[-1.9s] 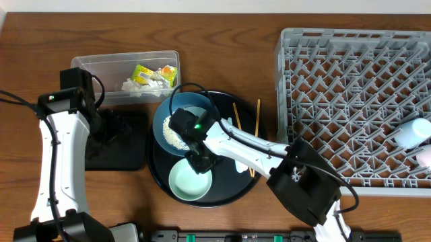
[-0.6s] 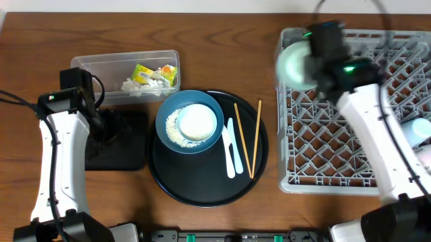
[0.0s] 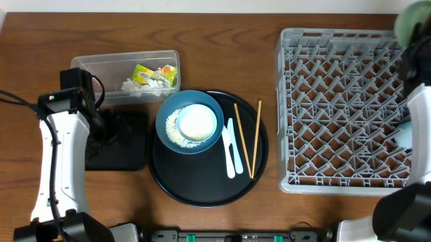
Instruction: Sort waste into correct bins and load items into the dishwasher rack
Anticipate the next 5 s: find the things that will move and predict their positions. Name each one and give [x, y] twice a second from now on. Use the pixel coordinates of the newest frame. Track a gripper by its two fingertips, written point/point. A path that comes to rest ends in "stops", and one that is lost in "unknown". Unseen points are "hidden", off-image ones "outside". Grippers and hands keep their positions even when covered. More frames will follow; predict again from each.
pale green bowl: [414, 25] hidden hidden hidden hidden hidden hidden hidden [415, 65] stops
robot's left gripper: [100, 152]/[123, 134] [100, 152]/[123, 134] [100, 152]/[123, 134] [100, 152]/[123, 134] [100, 153]/[123, 134] [100, 153]/[123, 134] [100, 153]/[123, 134] [100, 152]/[123, 134] [100, 152]/[123, 133] [121, 131]/[148, 117] [181, 108]/[210, 107]
robot's right gripper: outside outside outside outside outside [430, 89]/outside [401, 74]/[426, 78] [404, 58]/outside [315, 64]/[340, 63] [277, 90]/[302, 87] [280, 95]/[306, 93]

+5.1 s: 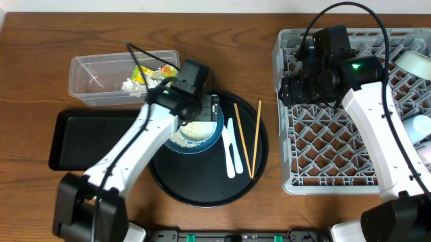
small light blue bowl: [197, 122] [197, 122] [197, 122] [196, 123] [193, 124] [187, 125] [160, 122] [132, 121] [123, 116] [118, 114] [118, 114]
white rice: [197, 122] [197, 122] [197, 122] [197, 123] [193, 124] [187, 125] [160, 124] [131, 124] hidden hidden hidden
robot's left gripper: [186, 109]/[215, 109] [191, 117]/[218, 118] [198, 124]/[218, 126] [203, 128]/[214, 129] [207, 129]/[209, 130] [205, 129]/[206, 129] [178, 119]/[179, 119] [146, 109]/[146, 109] [123, 101]/[123, 101] [118, 102]/[118, 101] [118, 101]/[118, 100]

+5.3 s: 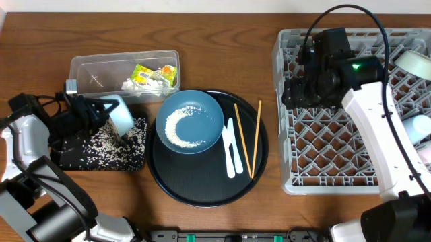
small light blue bowl: [119, 115] [114, 109] [111, 110] [109, 112] [108, 113] [111, 112] [120, 113] [159, 126] [209, 153] [222, 164] [225, 166]
robot's left gripper: [118, 103]/[118, 102] [111, 96]/[111, 95] [108, 98]/[108, 97] [104, 97]/[104, 97] [107, 102]/[107, 102] [107, 102]/[107, 101] [114, 100]/[114, 99] [176, 121]/[177, 121] [232, 158]/[233, 159] [236, 165]/[243, 167] [207, 136]/[224, 137]
robot's right gripper: [284, 99]/[311, 97] [284, 100]/[311, 98] [284, 100]/[311, 98] [284, 100]/[311, 98] [284, 100]/[311, 99] [285, 100]/[312, 98] [285, 100]/[313, 98] [286, 99]/[314, 97] [286, 99]/[314, 97] [286, 99]/[314, 97] [275, 106]/[304, 101]

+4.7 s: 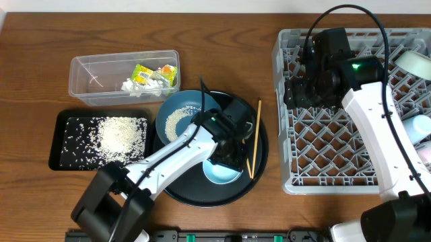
small light blue bowl: [223, 165] [226, 167] [228, 167] [228, 167] [232, 170] [247, 127] [317, 54] hidden hidden hidden hidden
robot's left gripper: [231, 162]/[245, 166] [180, 127]/[198, 125] [130, 131]/[148, 121] [129, 132]/[147, 121] stops
robot's right gripper: [285, 99]/[315, 97] [264, 112]/[291, 103] [238, 149]/[259, 135] [234, 169]/[247, 162] [247, 166]/[247, 166] [254, 124]/[254, 124] [363, 48]/[363, 48] outside outside outside [421, 83]/[430, 83]

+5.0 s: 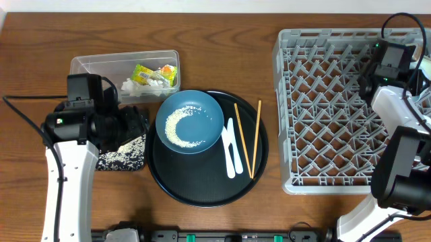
pale green bowl: [419, 64] [417, 64] [413, 58] stops
large dark blue bowl: [189, 122] [189, 122] [189, 122] [189, 122] [189, 122] [189, 122] [184, 123] [179, 124] [169, 125] [141, 125] [113, 125]
robot's left gripper: [129, 135]/[147, 124] [129, 135]/[147, 124] [129, 135]/[147, 124] [128, 136]/[148, 123] [154, 114]/[179, 107] [202, 123]/[226, 125] [210, 136]/[223, 139] [211, 135]/[211, 135] [204, 128]/[205, 128] [157, 113]/[158, 113] [125, 107]/[126, 107]
robot's right gripper: [421, 83]/[430, 83] [396, 91]/[414, 92] [367, 85]/[396, 89] [306, 91]/[332, 92] [265, 117]/[291, 113] [274, 117]/[300, 116] [275, 117]/[301, 116] [276, 118]/[303, 117] stops

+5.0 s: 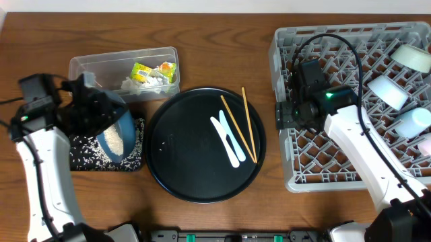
large dark blue bowl: [113, 125] [112, 120] [110, 114] [109, 116] [110, 117] [126, 116] [154, 121] [184, 131] [198, 136] [205, 138] [206, 138]
robot's left gripper: [125, 107]/[126, 107] [103, 100]/[103, 100] [102, 99]/[102, 99] [103, 100]/[102, 100] [103, 103]/[103, 102] [108, 100]/[108, 100] [171, 119]/[171, 118] [216, 134]/[216, 134] [197, 134]/[218, 136] [130, 130]/[152, 120] [108, 137]/[129, 122]
robot's right gripper: [278, 119]/[305, 118] [278, 118]/[305, 117] [279, 118]/[305, 117] [279, 119]/[305, 118] [279, 120]/[305, 119] [279, 120]/[306, 119] [279, 119]/[305, 118] [279, 119]/[306, 118] [268, 115]/[296, 112] [232, 121]/[255, 110] [229, 130]/[246, 124]

